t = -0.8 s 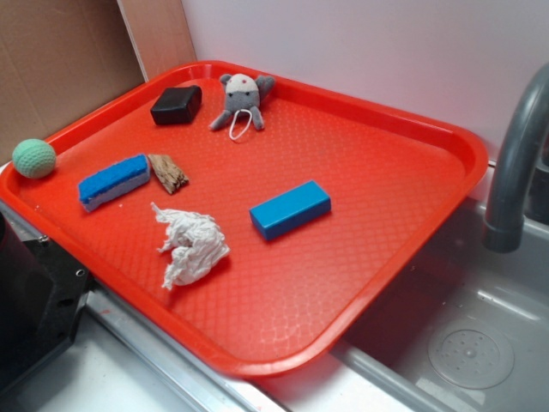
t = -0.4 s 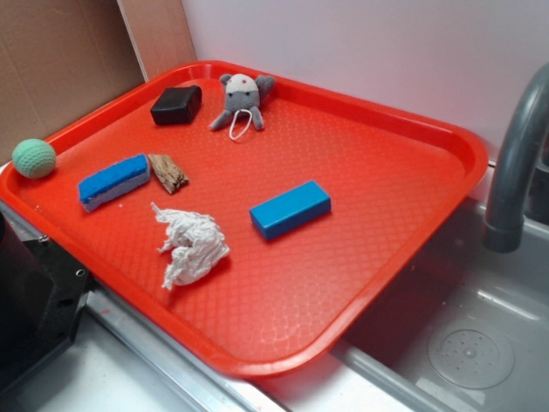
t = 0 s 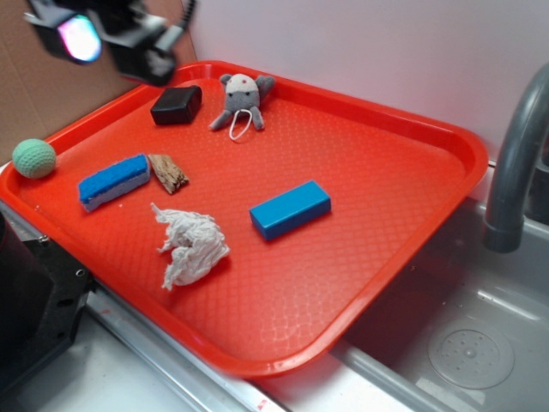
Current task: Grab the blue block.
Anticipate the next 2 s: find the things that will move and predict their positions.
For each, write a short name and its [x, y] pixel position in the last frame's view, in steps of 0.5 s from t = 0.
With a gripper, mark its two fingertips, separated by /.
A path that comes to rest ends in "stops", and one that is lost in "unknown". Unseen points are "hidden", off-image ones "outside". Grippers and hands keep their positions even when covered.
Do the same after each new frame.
blue rectangular block: [290, 209] [290, 209] [269, 183] [216, 115] [163, 48]
robot's right gripper: [89, 62]/[148, 77] [210, 141]/[266, 169] [269, 198]/[314, 237] [280, 209]/[311, 239] [192, 92]/[225, 115]

